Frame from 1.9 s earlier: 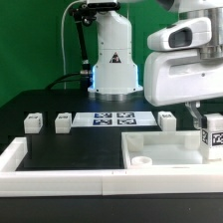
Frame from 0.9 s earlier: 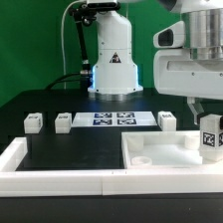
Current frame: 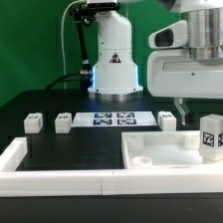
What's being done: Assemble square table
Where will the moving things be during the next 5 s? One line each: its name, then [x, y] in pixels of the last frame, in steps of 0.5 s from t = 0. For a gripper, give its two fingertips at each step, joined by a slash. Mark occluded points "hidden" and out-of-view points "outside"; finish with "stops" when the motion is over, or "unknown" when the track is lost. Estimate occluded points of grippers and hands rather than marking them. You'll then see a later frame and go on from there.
gripper: [193, 125]/outside [192, 127]/outside [195, 129]/outside [198, 130]/outside [205, 129]/[221, 124] [207, 128]/[221, 124] [208, 127]/outside [206, 126]/outside [206, 126]/outside [199, 126]/outside [198, 128]/outside

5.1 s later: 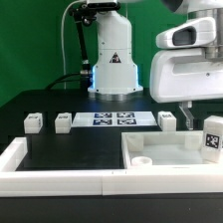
gripper: [198, 128]/outside [200, 131]/outside [202, 131]/outside [208, 129]/[220, 125] [207, 128]/[221, 125] [208, 127]/outside [209, 126]/outside [209, 126]/outside [200, 125]/outside [197, 127]/outside [196, 129]/outside

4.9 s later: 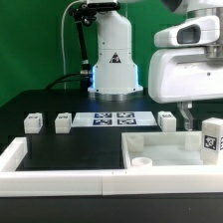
gripper: [197, 129]/outside [199, 130]/outside [203, 130]/outside [208, 129]/[221, 126] [206, 128]/[221, 126] [207, 127]/outside [208, 126]/outside [210, 125]/outside [203, 124]/outside [199, 127]/outside [200, 128]/outside

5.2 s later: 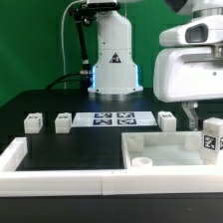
white table leg with tags: [214, 142] [214, 142] [213, 142] [211, 143] [213, 143] [215, 143] [212, 142] [207, 142] stops
gripper: [202, 129]/outside [201, 131]/outside [201, 131]/[221, 125] [207, 129]/[218, 126] [209, 128]/outside [207, 128]/outside [205, 127]/outside [195, 126]/[216, 129] [186, 125]/outside [187, 107]/outside [186, 105]/outside

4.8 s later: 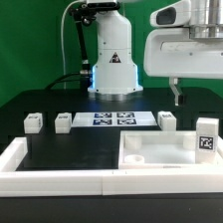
gripper: [186, 105]/outside [187, 107]/outside [178, 111]/[218, 113] [170, 113]/[207, 115] [156, 111]/[192, 116] [166, 115]/[201, 115] [165, 113]/[200, 113] [162, 115]/[195, 115] [157, 112]/[188, 111] [156, 112]/[186, 111] [155, 113]/[183, 112]

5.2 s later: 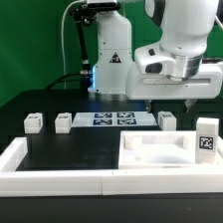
white table leg with tags: [167, 121] [167, 121] [167, 121] [167, 121] [167, 121] [166, 121] [165, 121] [163, 113] [160, 103] [160, 95] [161, 87]
gripper: [154, 112]/[181, 111] [153, 113]/[181, 112] [152, 113]/[179, 112] [150, 114]/[178, 114] [151, 117]/[178, 118] [151, 119]/[178, 119] [158, 121]/[171, 122] [158, 121]/[170, 121] [155, 104]/[167, 105] [154, 100]/[167, 101] [153, 93]/[167, 93]

